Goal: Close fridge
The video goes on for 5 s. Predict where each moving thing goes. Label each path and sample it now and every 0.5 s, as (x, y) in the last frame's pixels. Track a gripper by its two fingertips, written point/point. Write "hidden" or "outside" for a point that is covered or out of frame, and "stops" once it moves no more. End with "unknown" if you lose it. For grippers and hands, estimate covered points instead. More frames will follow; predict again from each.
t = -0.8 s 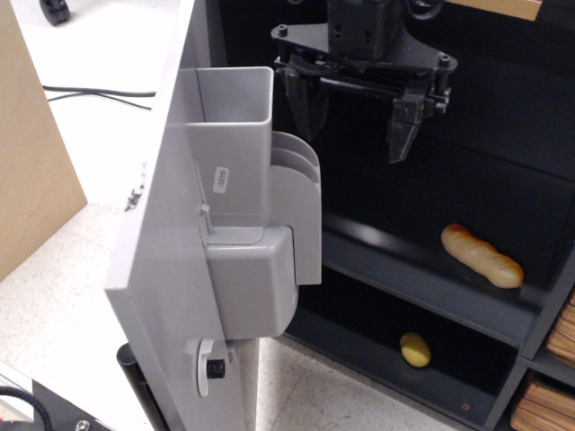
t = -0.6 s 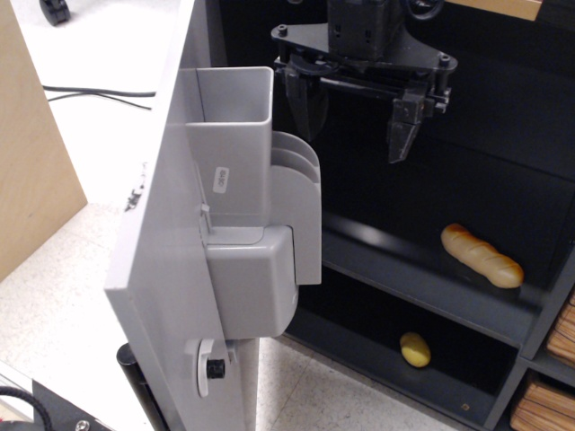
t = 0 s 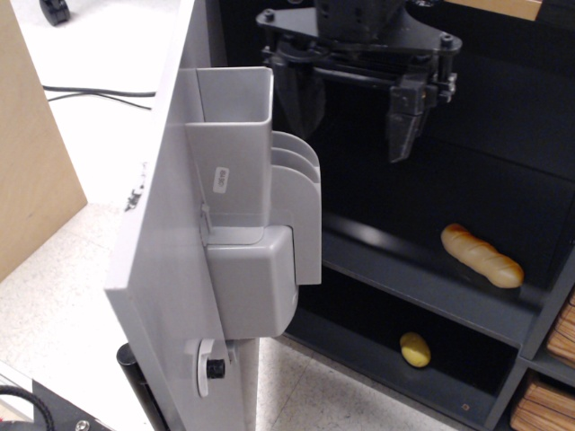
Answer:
gray toy fridge door: (205, 235) (205, 235) (205, 235) (237, 230) (290, 221) (344, 212) (376, 207) (377, 204) (384, 191) (388, 182) (389, 180)
black robot gripper: (305, 139)/(397, 163) (220, 103)/(319, 127) (127, 113)/(229, 128) (132, 114)/(236, 124) (203, 110)/(307, 118) (274, 105)/(379, 111) (328, 131)/(426, 142) (357, 184)/(441, 208) (392, 161)/(474, 180) (412, 148)/(490, 165) (417, 150)/(494, 168)

